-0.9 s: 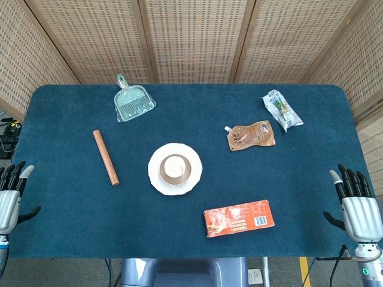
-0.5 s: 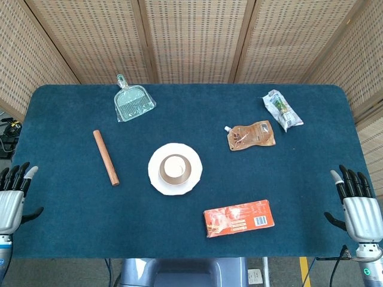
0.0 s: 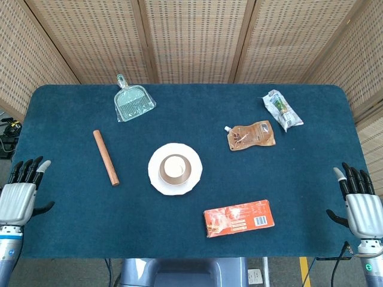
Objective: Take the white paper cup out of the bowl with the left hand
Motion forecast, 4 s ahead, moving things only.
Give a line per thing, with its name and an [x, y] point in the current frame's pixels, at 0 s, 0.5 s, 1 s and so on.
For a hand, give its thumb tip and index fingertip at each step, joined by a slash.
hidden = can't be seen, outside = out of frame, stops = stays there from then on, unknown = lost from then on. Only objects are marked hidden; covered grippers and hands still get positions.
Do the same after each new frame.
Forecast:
white paper cup: [175, 167] [175, 167] [175, 167] [177, 169] [178, 170] [152, 158] [129, 160] [123, 158] [122, 159]
left robot hand: [54, 203]/[50, 161] [104, 185]/[111, 148] [146, 175]/[160, 145] [167, 177]/[180, 153] [169, 178]/[182, 154] [141, 169]/[153, 142] [120, 170]/[129, 144] [118, 176]/[130, 140] [101, 171]/[105, 132]
right robot hand: [327, 210]/[335, 169] [336, 206]/[348, 164] [345, 203]/[361, 160] [350, 201]/[369, 158] [350, 200]/[369, 158] [349, 202]/[368, 159] [344, 203]/[361, 160] [343, 203]/[359, 161] [338, 204]/[351, 162]

